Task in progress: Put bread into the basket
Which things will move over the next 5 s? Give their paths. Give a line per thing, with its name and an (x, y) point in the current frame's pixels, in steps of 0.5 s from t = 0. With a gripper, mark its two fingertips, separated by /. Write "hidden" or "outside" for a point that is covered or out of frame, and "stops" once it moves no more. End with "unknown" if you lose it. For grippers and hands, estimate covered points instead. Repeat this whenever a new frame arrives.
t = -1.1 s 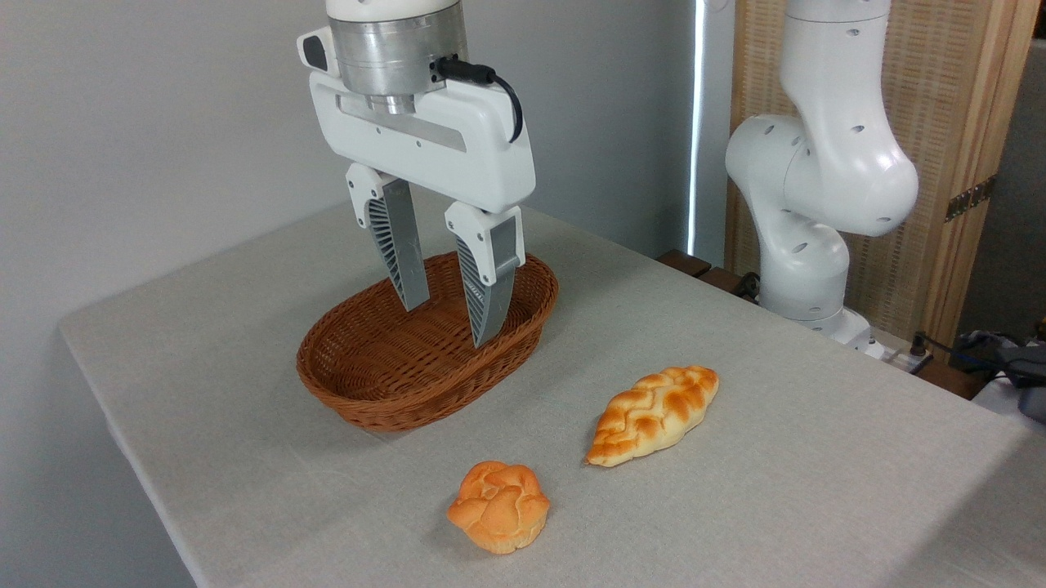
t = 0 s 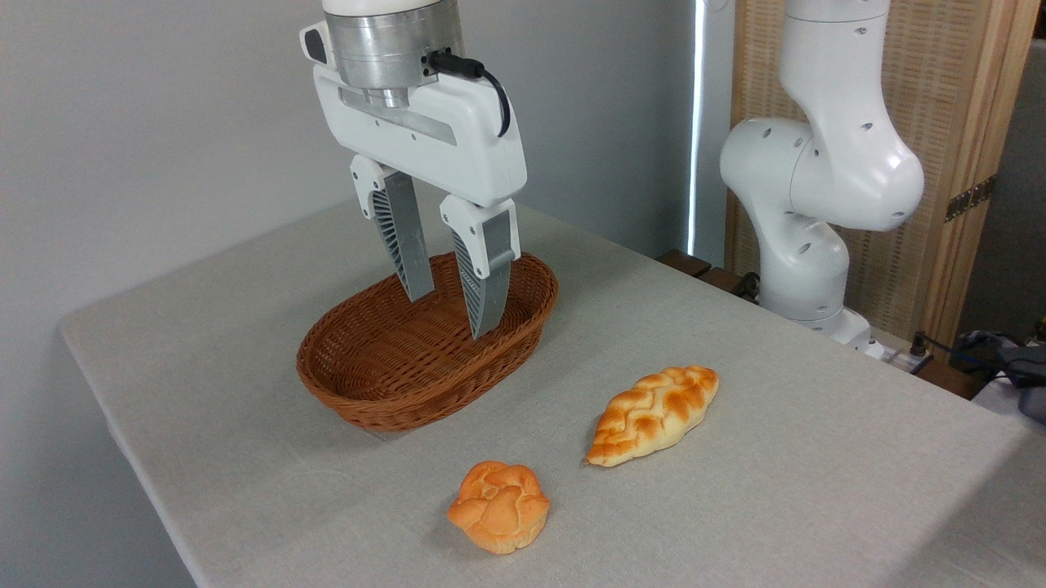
round orange bread roll: (499, 506) (499, 506) (499, 506) (499, 506) (497, 505) (496, 503) (474, 464) (448, 416) (422, 361) (397, 279) (410, 342)
robot gripper: (422, 297)/(484, 335) (422, 301)/(482, 341) (444, 399)/(501, 452) (467, 464)/(521, 517) (473, 483)/(522, 532) (478, 494)/(522, 539) (458, 455)/(497, 496) (431, 404)/(466, 441) (406, 348)/(436, 380) (386, 274)/(410, 296) (386, 274)/(416, 303)

